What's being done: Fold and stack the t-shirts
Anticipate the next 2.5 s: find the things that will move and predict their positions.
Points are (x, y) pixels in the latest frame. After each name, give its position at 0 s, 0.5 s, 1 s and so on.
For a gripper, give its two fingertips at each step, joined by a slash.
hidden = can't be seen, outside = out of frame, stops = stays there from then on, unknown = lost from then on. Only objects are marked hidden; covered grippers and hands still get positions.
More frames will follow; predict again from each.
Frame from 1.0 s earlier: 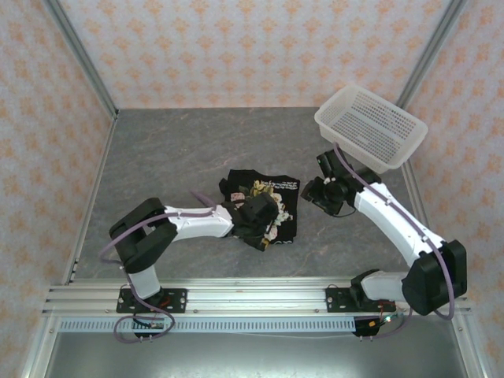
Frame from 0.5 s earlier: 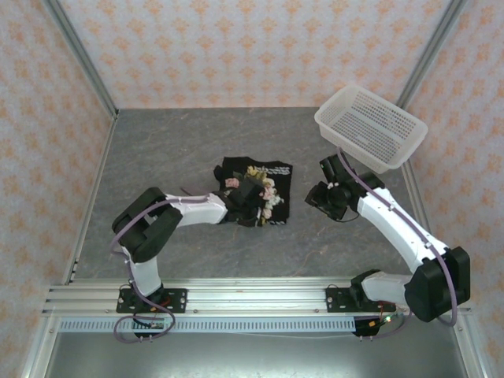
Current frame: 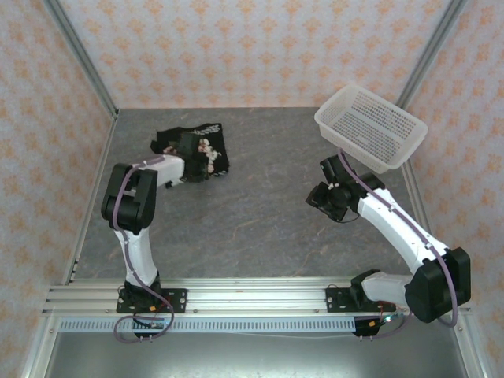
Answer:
folded black floral t-shirt: (193, 151) (182, 145) (172, 140) (161, 134) stops
robot's left gripper: (205, 174)/(206, 166) (165, 162)/(168, 155) (167, 155)/(169, 145) (169, 158)/(181, 133) (121, 197)/(147, 177) (129, 198)/(157, 188)
robot's right gripper: (312, 203)/(324, 210) (309, 203)/(321, 211) (309, 202)/(320, 209) (305, 178)/(329, 195) (351, 159)/(379, 176) (356, 187)/(384, 198)

